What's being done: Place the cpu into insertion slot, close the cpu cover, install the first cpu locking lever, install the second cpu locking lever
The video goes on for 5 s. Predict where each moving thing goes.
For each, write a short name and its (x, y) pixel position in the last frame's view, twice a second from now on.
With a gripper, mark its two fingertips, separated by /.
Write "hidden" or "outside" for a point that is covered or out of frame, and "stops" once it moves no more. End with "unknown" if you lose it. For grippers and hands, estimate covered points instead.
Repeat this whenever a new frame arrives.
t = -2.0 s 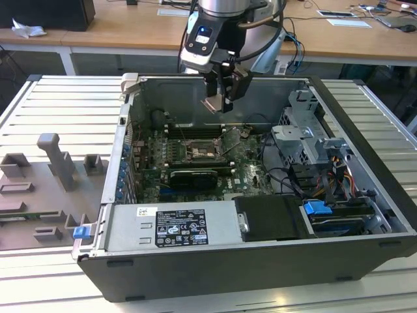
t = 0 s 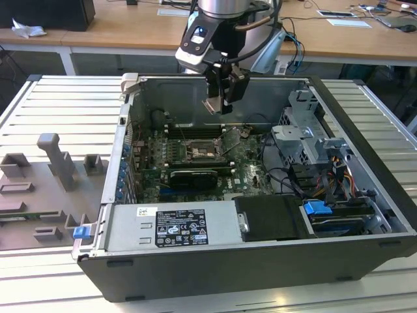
silver cpu chip: (218, 104) (218, 105) (218, 105) (218, 106) (218, 107) (218, 109) (214, 112) (213, 114) (212, 116) (212, 119) (211, 122)
gripper: (225, 115)/(214, 102) (225, 115)/(214, 102) (224, 116)/(215, 102) (224, 116)/(216, 103) (223, 117)/(217, 103) (222, 119)/(217, 105) (219, 122)/(214, 108) (216, 124)/(212, 110) (215, 126)/(211, 112) (214, 129)/(210, 115) (213, 133)/(209, 119)

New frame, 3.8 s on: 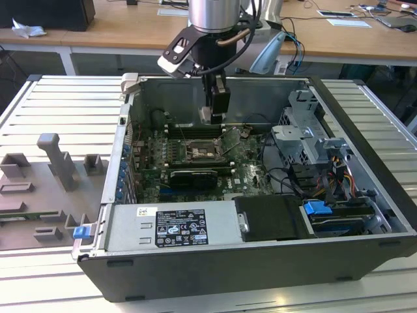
silver cpu chip: (212, 115) (212, 118) (211, 121) (211, 123) (209, 129) (206, 133) (204, 135) (204, 138) stops
gripper: (216, 125)/(211, 111) (215, 128)/(210, 114) (214, 131)/(210, 117) (213, 134)/(209, 120) (212, 139)/(209, 125) (208, 144)/(205, 130) (207, 146)/(204, 133) (206, 149)/(204, 135) stops

